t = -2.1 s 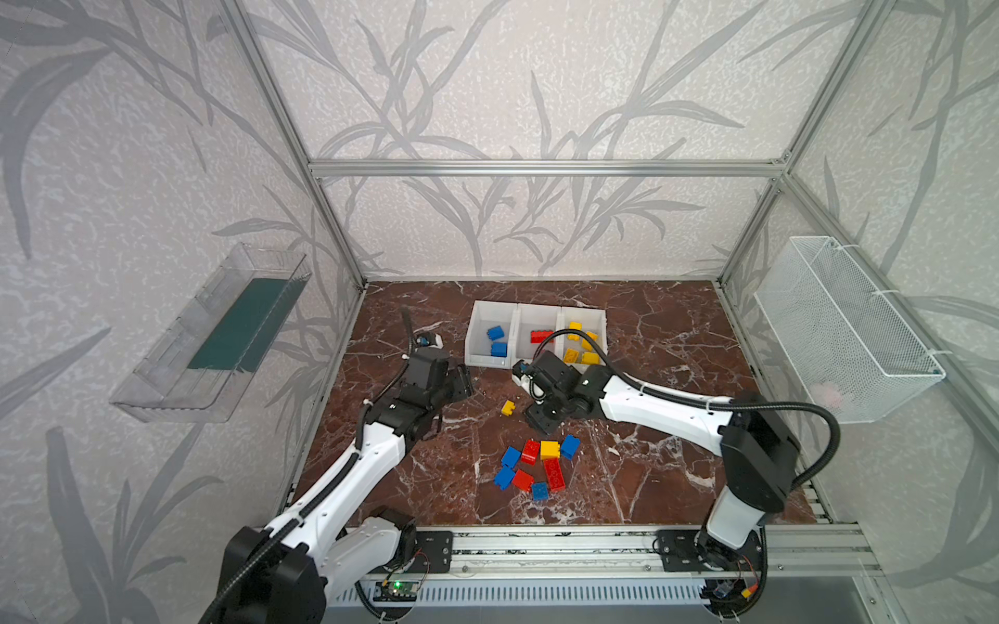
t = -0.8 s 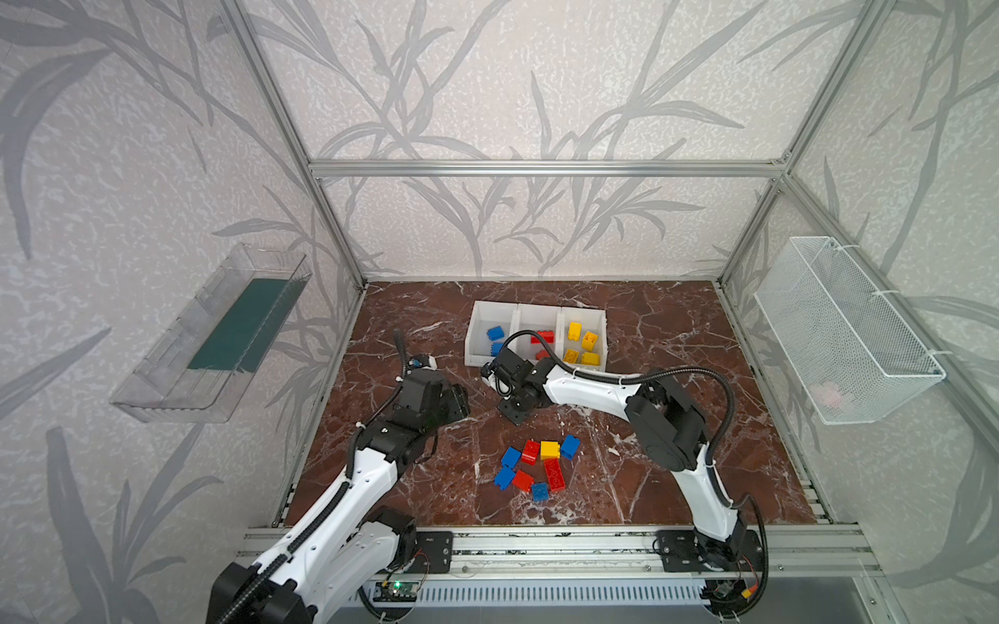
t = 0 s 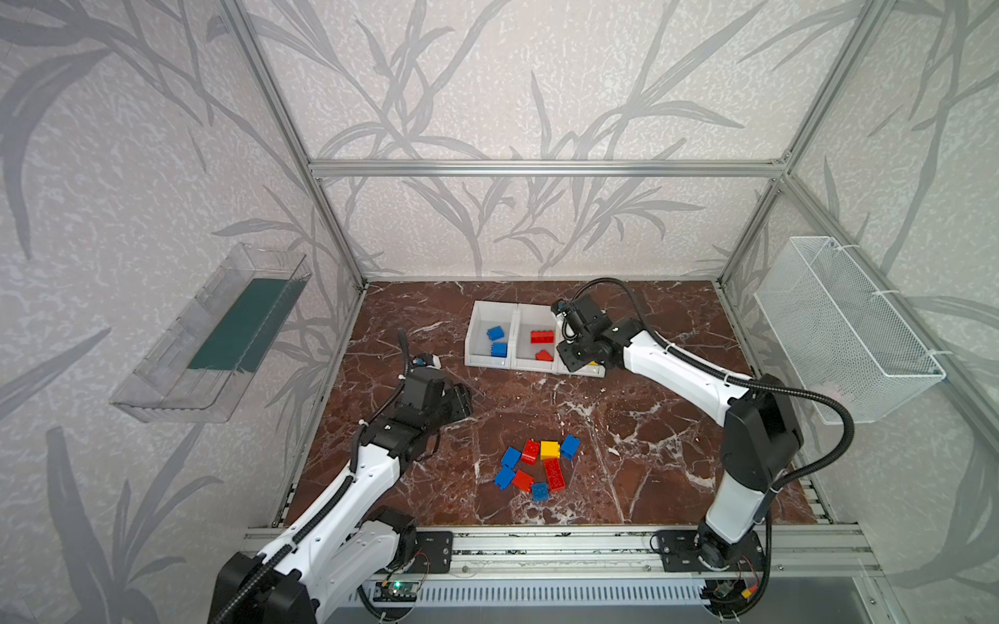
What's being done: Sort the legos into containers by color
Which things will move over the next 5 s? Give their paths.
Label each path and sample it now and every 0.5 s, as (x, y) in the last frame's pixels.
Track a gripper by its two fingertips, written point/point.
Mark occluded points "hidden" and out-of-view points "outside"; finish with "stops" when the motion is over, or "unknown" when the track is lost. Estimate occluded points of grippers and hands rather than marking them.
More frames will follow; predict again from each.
blue lego brick: (570, 446) (570, 446) (570, 446) (570, 447) (571, 449) hidden hidden hidden hidden (489, 340) (489, 340)
left gripper: (467, 392)/(470, 412) (470, 393)/(473, 413) (491, 401)/(490, 422) (542, 414)/(535, 435) (576, 430)/(563, 447) (553, 398)/(544, 415) (530, 366)/(525, 382) (509, 338)/(508, 353) (496, 326)/(493, 342) (494, 331)/(492, 351) (481, 357)/(482, 379)
right gripper: (565, 356)/(573, 365) (571, 349)/(579, 359) (583, 359)/(593, 376) (622, 394)/(628, 416) (642, 404)/(645, 428) (644, 405)/(647, 429) (646, 406)/(649, 431) (648, 407)/(651, 432) (649, 409)/(652, 434) (637, 414)/(642, 438) (611, 423)/(621, 445)

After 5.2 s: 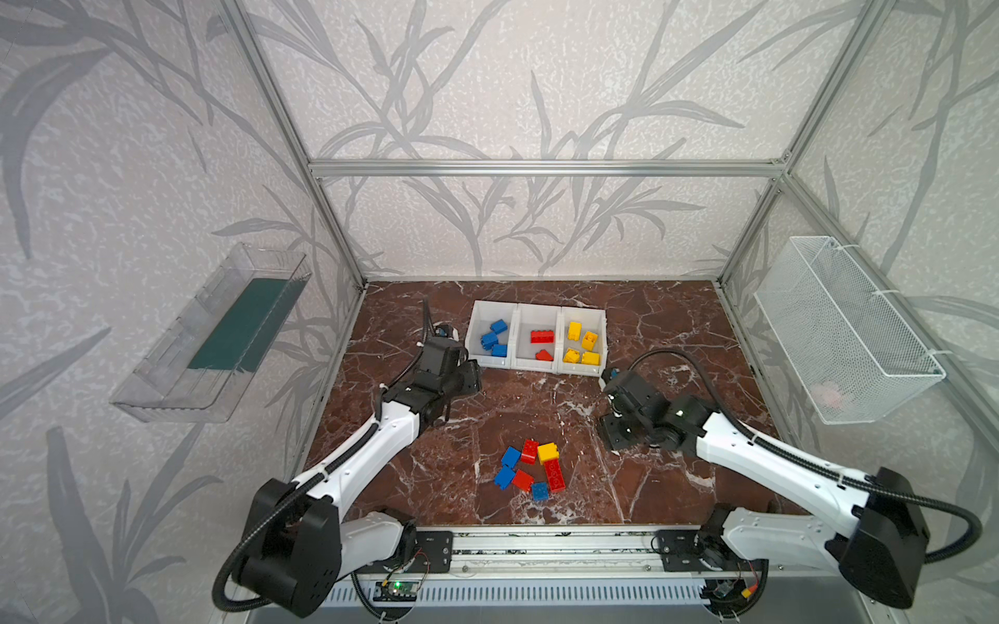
square yellow lego brick: (548, 452) (548, 452) hidden hidden hidden hidden hidden (581, 345) stops
left gripper: (476, 368)/(478, 390) (470, 382)/(473, 404) (470, 386)/(473, 408) (470, 388)/(473, 410) (470, 390)/(473, 412) (472, 393)/(474, 415) (475, 396)/(477, 418) (495, 412)/(493, 436) (527, 425)/(520, 447) (541, 436)/(531, 456) (542, 446)/(528, 459)
right gripper: (601, 426)/(612, 448) (552, 444)/(567, 463) (538, 451)/(554, 466) (539, 452)/(553, 466) (569, 373)/(579, 387) (574, 343)/(584, 357) (571, 333)/(581, 350) (589, 349)/(596, 368) (619, 385)/(624, 408) (632, 400)/(636, 425) (636, 409)/(640, 434)

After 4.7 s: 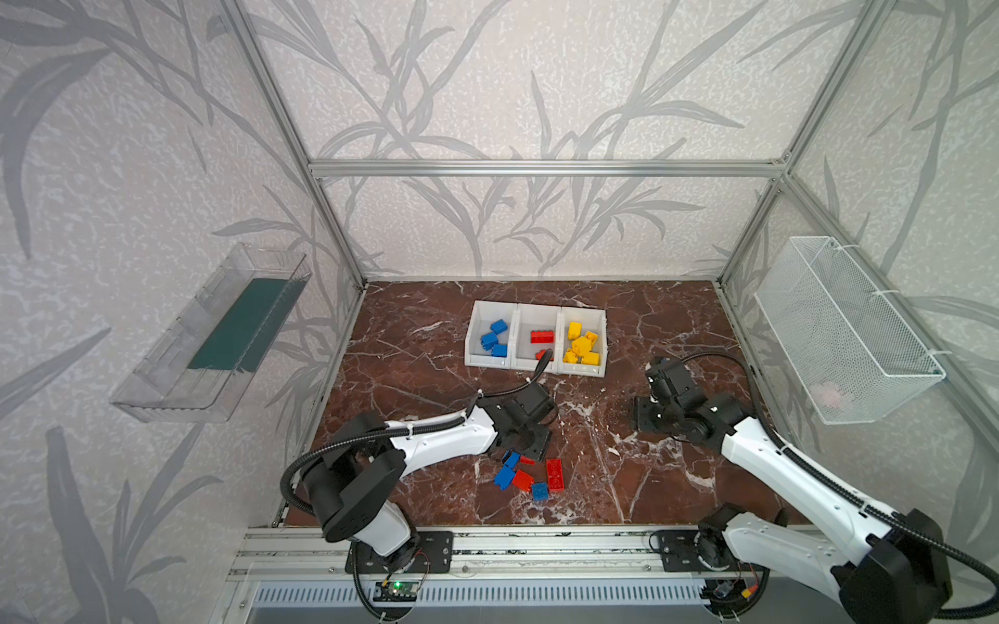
red lego brick: (528, 452) hidden hidden hidden (531, 348) stops
left gripper: (545, 440)/(534, 459) (543, 448)/(528, 458) (547, 438)/(533, 447) (544, 390)/(529, 397) (542, 342)/(524, 346) (528, 350)/(517, 362) (515, 359)/(509, 378) (503, 373)/(499, 394) (491, 388)/(490, 410) (484, 397)/(484, 419) (482, 399)/(482, 421)
right gripper: (635, 404)/(638, 429) (638, 411)/(641, 436) (642, 414)/(646, 439) (647, 415)/(650, 441) (651, 417)/(654, 443) (633, 431)/(638, 457) (615, 445)/(623, 470) (590, 457)/(600, 476) (562, 468)/(576, 481) (546, 472)/(562, 481) (542, 424)/(554, 434)

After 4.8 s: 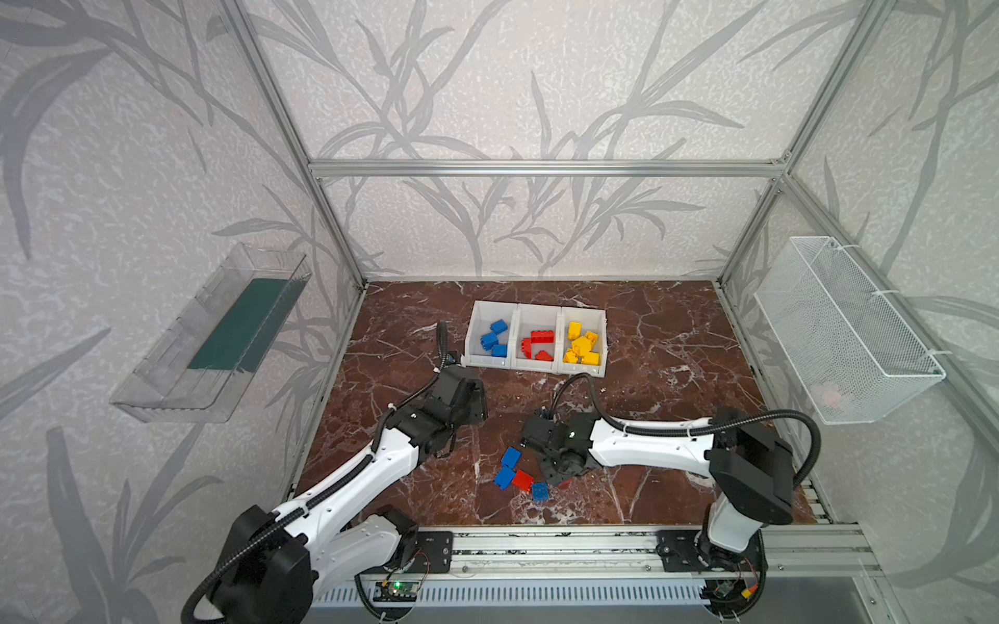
left gripper: (484, 396)/(484, 418) (479, 404)/(479, 426) (481, 409)/(481, 431) (482, 409)/(482, 431) (499, 423)/(496, 446) (521, 443)/(514, 465) (523, 451)/(510, 470) (521, 454)/(509, 466) (526, 435)/(517, 449) (500, 360)/(496, 375) (496, 325)/(492, 340)
right gripper: (548, 470)/(562, 477) (532, 356)/(543, 368) (524, 335)/(537, 346) (521, 331)/(534, 348) (567, 363)/(576, 385) (609, 407)/(615, 432) stops

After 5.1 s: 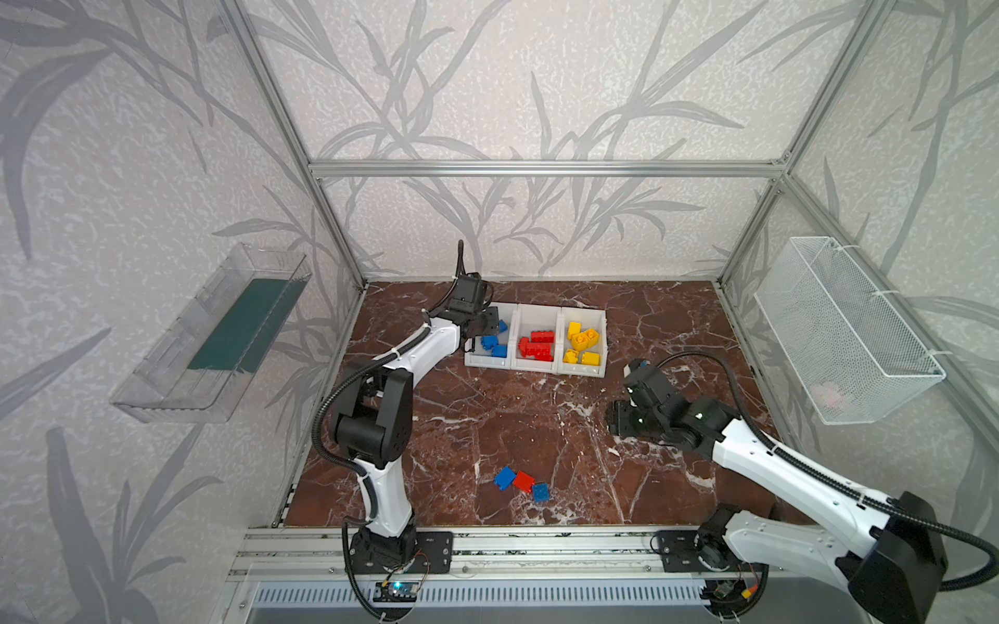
left gripper: (496, 320)/(493, 335) (495, 331)/(494, 351) (494, 344)/(494, 364) (495, 356)/(495, 378) (494, 365)/(494, 386) (488, 372)/(488, 394) (482, 379)/(482, 402) (482, 382)/(482, 406) (482, 384)/(482, 407) (481, 385)/(481, 408) (475, 396)/(475, 419)
right gripper: (612, 407)/(617, 434) (597, 412)/(605, 436) (562, 435)/(576, 457) (546, 456)/(561, 476) (544, 484)/(561, 504) (534, 497)/(552, 516) (524, 496)/(542, 514) (529, 492)/(545, 507) (535, 489)/(548, 502) (531, 453)/(543, 466) (504, 369)/(515, 382)

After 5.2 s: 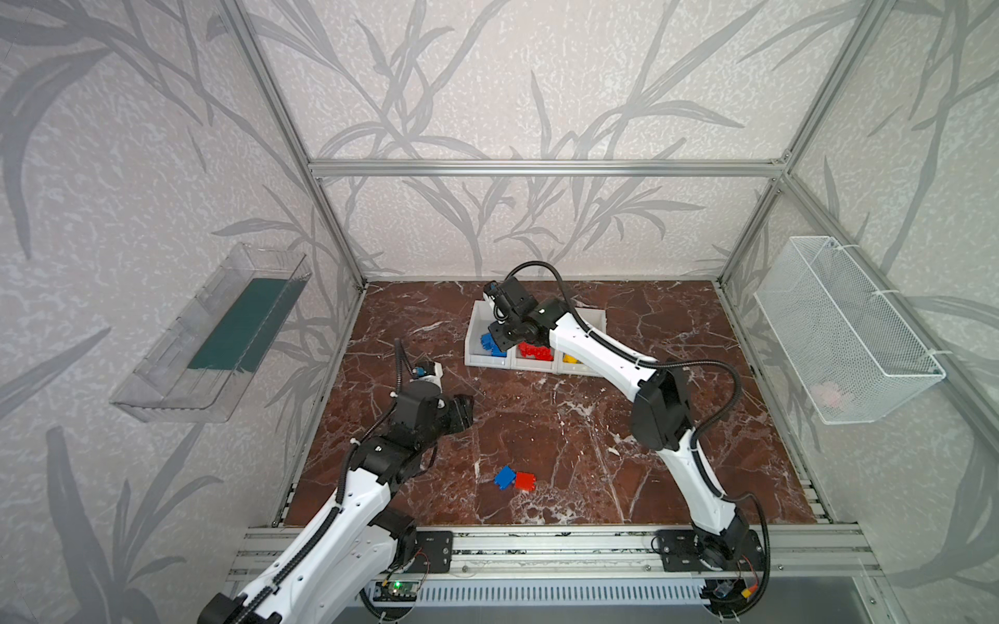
blue lego brick: (504, 477) (504, 477) (504, 477) (505, 477) (506, 477) hidden hidden hidden hidden (493, 340) hidden
left gripper: (471, 401)/(471, 424) (474, 414)/(472, 439) (488, 435)/(484, 460) (504, 459)/(496, 483) (510, 471)/(499, 493) (510, 472)/(500, 487) (510, 426)/(504, 441) (498, 353)/(494, 369) (498, 321)/(495, 338) stops
right gripper: (492, 335)/(503, 348) (482, 327)/(494, 341) (500, 327)/(514, 346) (538, 346)/(551, 367) (575, 376)/(586, 398) (578, 379)/(589, 402) (582, 378)/(592, 401) (590, 383)/(599, 407) (601, 390)/(609, 416) (593, 401)/(603, 427) (565, 438)/(581, 460)

